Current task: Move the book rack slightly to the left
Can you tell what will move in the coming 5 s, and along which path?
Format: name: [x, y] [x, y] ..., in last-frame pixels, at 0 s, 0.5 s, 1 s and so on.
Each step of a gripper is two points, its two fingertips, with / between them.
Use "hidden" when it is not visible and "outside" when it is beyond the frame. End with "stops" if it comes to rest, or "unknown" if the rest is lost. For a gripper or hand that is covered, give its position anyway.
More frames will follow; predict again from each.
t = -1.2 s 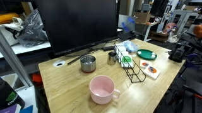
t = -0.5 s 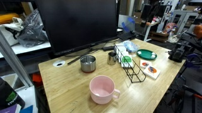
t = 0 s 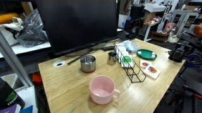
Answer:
black wire book rack with small books: [129, 63] [129, 63] [129, 63] [129, 63] [129, 63] [129, 63] [129, 63] [129, 63] [131, 63] [133, 62] [135, 61]
gripper: [136, 36]/[128, 38] [135, 36]/[126, 39] [131, 43]/[122, 45] [127, 50]/[118, 51] [128, 53]/[118, 54] [129, 55]/[119, 55] [128, 56]/[119, 56] [125, 57]/[121, 57] [124, 57]/[123, 57] [125, 57]/[124, 57] [129, 56]/[128, 56]

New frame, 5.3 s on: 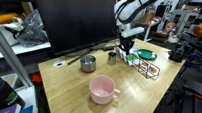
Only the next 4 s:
black wire book rack with small books: [136, 61] [132, 59] [129, 58] [127, 58] [125, 57] [124, 58] [122, 58] [120, 59] [117, 59]
small steel pitcher: [112, 58] [112, 58] [112, 58] [110, 60] [107, 62] stops
gripper: [128, 55]/[128, 55] [124, 53]/[123, 53] [122, 52]/[121, 53] [121, 52]/[120, 53] [119, 53]/[118, 53] [119, 54]/[118, 54] [119, 54]/[118, 55] [116, 56]/[115, 56] [114, 57]/[113, 57]

